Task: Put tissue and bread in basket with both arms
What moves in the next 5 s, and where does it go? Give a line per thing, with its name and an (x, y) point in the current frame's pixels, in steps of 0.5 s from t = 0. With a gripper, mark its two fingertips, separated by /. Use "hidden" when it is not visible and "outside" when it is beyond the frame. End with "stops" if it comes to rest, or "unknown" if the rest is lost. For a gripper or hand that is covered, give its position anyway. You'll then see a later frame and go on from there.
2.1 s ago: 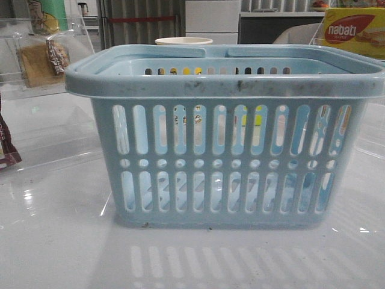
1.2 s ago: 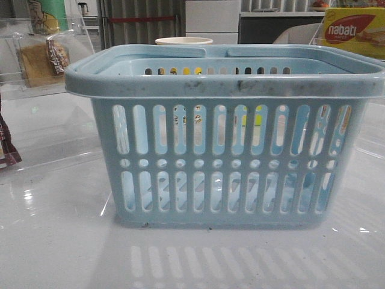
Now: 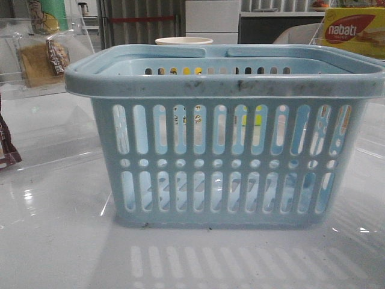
black tissue pack: hidden hidden hidden hidden hidden hidden hidden hidden (241, 58) (264, 118) (285, 172)
right gripper: outside outside outside outside outside (377, 45)/(379, 54) (381, 23)/(384, 31) outside (237, 54)/(255, 60) outside outside

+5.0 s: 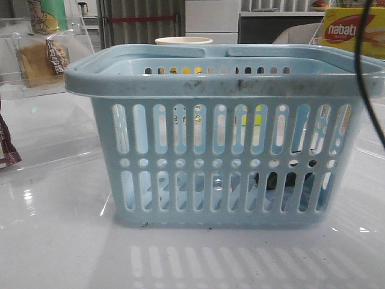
bread in clear wrapper: (43, 61) (43, 61) (43, 61) (43, 61) (45, 62) (46, 62) (90, 41) (142, 16) (173, 40) (192, 91) (212, 141)
left gripper: outside outside outside (20, 19)/(14, 27) (25, 31)/(17, 40) (31, 43)/(21, 52) (83, 29)/(73, 35) (143, 9)/(134, 13) outside outside outside

